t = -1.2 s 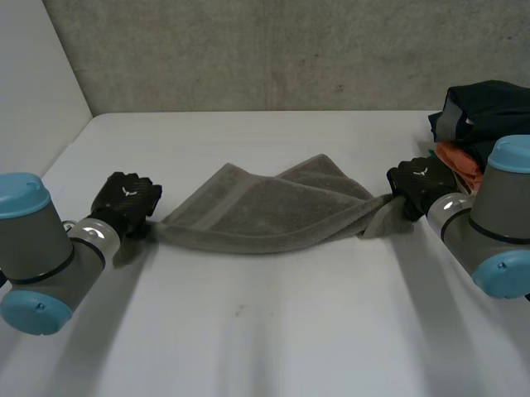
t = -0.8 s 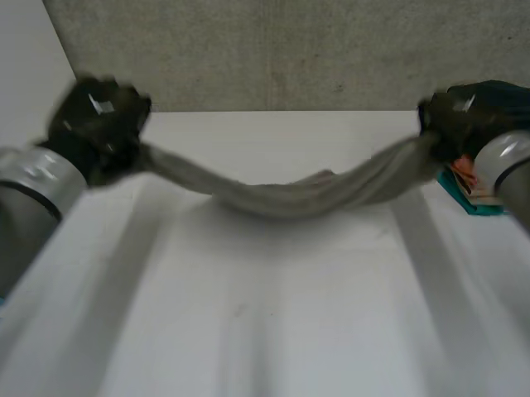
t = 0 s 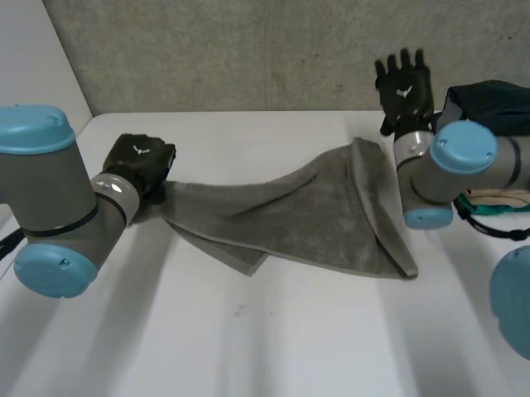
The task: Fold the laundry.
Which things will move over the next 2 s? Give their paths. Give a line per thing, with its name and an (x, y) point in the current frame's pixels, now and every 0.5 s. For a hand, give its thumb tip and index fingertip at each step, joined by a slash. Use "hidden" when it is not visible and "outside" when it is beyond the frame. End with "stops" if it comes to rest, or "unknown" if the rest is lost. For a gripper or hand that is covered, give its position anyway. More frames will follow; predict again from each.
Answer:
gray towel: (296, 217) (286, 208) (286, 207) (275, 203) (264, 199)
left robot hand: (161, 196)/(164, 180) (154, 166)/(159, 149) (157, 161)/(161, 145) (151, 165)/(155, 148) (144, 168)/(149, 151)
right robot hand: (384, 132)/(378, 61) (422, 241)/(383, 184) (405, 276)/(386, 235) (422, 235)/(407, 205) (439, 194)/(429, 175)

